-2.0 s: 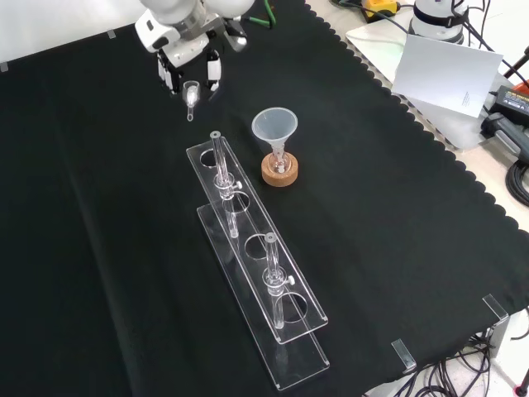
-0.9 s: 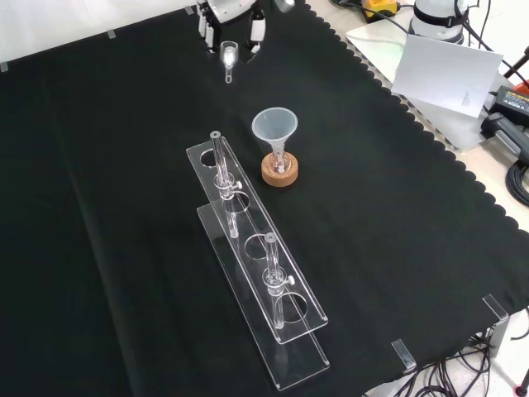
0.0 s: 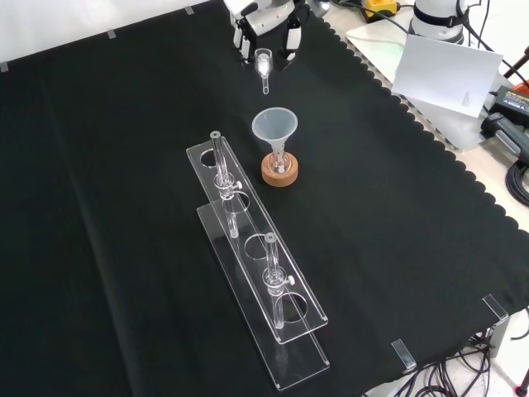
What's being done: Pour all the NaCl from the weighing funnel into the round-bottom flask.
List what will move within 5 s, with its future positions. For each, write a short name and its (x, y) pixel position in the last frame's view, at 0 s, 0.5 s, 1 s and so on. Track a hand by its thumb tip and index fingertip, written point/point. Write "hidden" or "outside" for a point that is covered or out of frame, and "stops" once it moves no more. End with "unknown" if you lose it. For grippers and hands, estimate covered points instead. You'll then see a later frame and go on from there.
glass weighing funnel: (264, 67) (265, 71) (267, 76) (267, 79) (264, 74) (262, 70) (276, 81) (301, 102) (327, 124) (288, 95) (259, 65)
white five-fingered robot hand: (283, 65)/(250, 63) (283, 70)/(252, 68) (283, 75)/(254, 74) (283, 78)/(255, 78) (280, 73)/(252, 72) (277, 69)/(248, 67) (290, 78)/(263, 78) (314, 96)/(290, 98) (338, 115)/(317, 119) (305, 88)/(277, 90) (278, 65)/(246, 62)

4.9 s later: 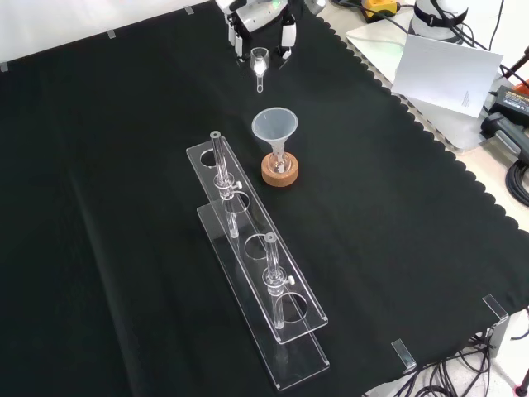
glass weighing funnel: (260, 65) (259, 66) (265, 76) (269, 82) (270, 84) (274, 89) (277, 81) (267, 78) (264, 78) (268, 82) (267, 81)
white five-fingered robot hand: (278, 65)/(246, 61) (277, 65)/(245, 63) (282, 75)/(251, 74) (285, 80)/(256, 80) (287, 82)/(259, 83) (288, 84)/(262, 86) (294, 74)/(264, 77) (283, 72)/(255, 73) (280, 74)/(252, 74) (283, 78)/(256, 79) (283, 78)/(255, 79)

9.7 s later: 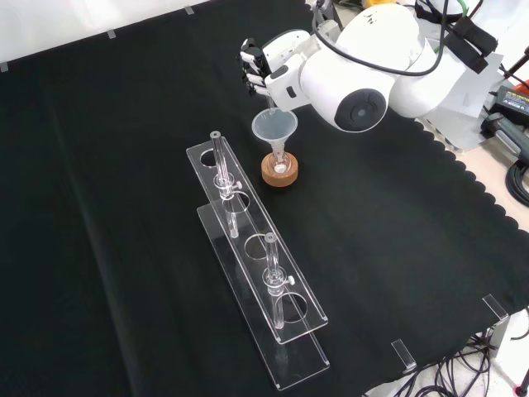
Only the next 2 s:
glass weighing funnel: (268, 88) (267, 87) (264, 86) (258, 81) (251, 68)
white five-fingered robot hand: (279, 80)/(259, 88) (278, 79)/(257, 86) (276, 79)/(253, 85) (273, 73)/(246, 77) (268, 63)/(238, 63)

